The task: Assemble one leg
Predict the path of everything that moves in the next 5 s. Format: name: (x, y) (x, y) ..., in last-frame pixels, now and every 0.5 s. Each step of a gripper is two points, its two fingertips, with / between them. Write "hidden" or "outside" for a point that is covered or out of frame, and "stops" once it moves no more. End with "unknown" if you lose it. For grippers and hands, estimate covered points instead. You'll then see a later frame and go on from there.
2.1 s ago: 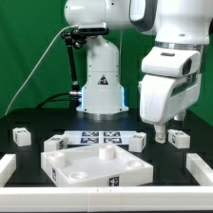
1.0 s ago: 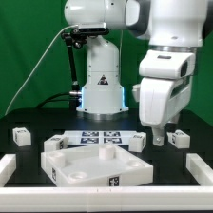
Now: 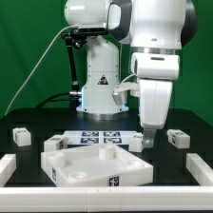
white square tabletop: (95, 168) (95, 168) (95, 168) (95, 168) (95, 168) (95, 168) (97, 169) (103, 169) (120, 170) (140, 171) (157, 173)
gripper: (148, 145)/(145, 135) (130, 147)/(116, 138) (127, 148)/(113, 139) (105, 149)/(92, 138) (96, 161)/(84, 148) (94, 159)/(87, 151) (91, 155)/(90, 154) (91, 155)/(90, 154) (114, 156)/(113, 154) (146, 159)/(145, 158) (158, 161)/(158, 159)

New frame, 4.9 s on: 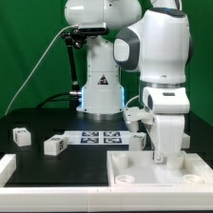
gripper: (158, 161)/(157, 159) (159, 163)/(157, 158) (161, 167)/(155, 154) (163, 156)/(159, 145) (165, 137)/(162, 129) (159, 135)/(171, 129) (172, 133)/(197, 130) (175, 133)/(200, 130) (171, 131)/(196, 130) (170, 135)/(195, 134) (171, 140)/(196, 139)

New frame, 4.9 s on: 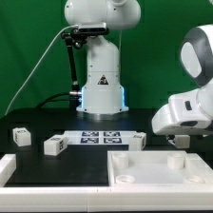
white table leg with tags: (179, 139) (179, 139) (178, 139) (178, 134) (175, 116) (180, 115) (189, 113) (198, 122) (198, 127) (193, 138) (195, 147)
gripper: (173, 139)/(197, 138) (171, 141)/(194, 140) (177, 141)/(188, 140) (177, 140)/(188, 139) (172, 111)/(184, 110) (177, 115)/(189, 114) (187, 103)/(199, 102) (194, 113)/(206, 111) (195, 115)/(207, 113) (186, 126)/(200, 125) (185, 132)/(199, 131)

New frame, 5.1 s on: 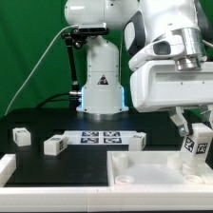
white square tabletop: (157, 173) (157, 173) (157, 173) (155, 173) (149, 173) (146, 172) stops
white table leg with tags: (196, 148) (199, 150) (201, 152) (200, 154) (193, 156) (189, 156) (187, 157) stops
gripper: (189, 134)/(202, 132) (199, 139)/outside (201, 132)/outside (203, 142)/outside (189, 145)/(203, 144) (179, 144)/(193, 143) (172, 148)/(200, 145) (170, 148)/(201, 145) (172, 136)/(203, 134) (171, 149)/(202, 144) (177, 147)/(206, 138)

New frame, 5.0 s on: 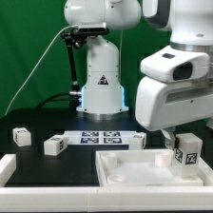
white square tabletop: (147, 172) (147, 172) (151, 171) (153, 170) (156, 170) stops
white table leg with tags: (187, 157) (191, 154) (191, 154) (191, 154) (191, 154) (191, 155) (192, 155) stops
gripper: (177, 147)/(206, 138) (182, 146)/(202, 141) (184, 145)/(198, 142) (183, 145)/(201, 144) (183, 143)/(200, 145) (184, 142)/(210, 147) (181, 145)/outside (172, 150)/(205, 142) (177, 150)/(201, 139) (184, 146)/(196, 142) (183, 145)/(200, 143)

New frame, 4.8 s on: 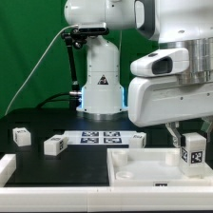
white table leg with tags: (193, 156) (191, 157) (193, 157) (194, 158) (195, 158) (195, 158) (194, 159) (194, 159) (194, 160) (195, 160) (196, 160)
gripper: (184, 146)/(199, 142) (182, 145)/(200, 144) (188, 144)/(204, 146) (190, 144)/(205, 146) (176, 147)/outside (178, 149)/outside (183, 150)/(208, 144) (188, 148)/(203, 145) (184, 148)/(203, 148) (189, 146)/(204, 149) (190, 146)/(200, 150)

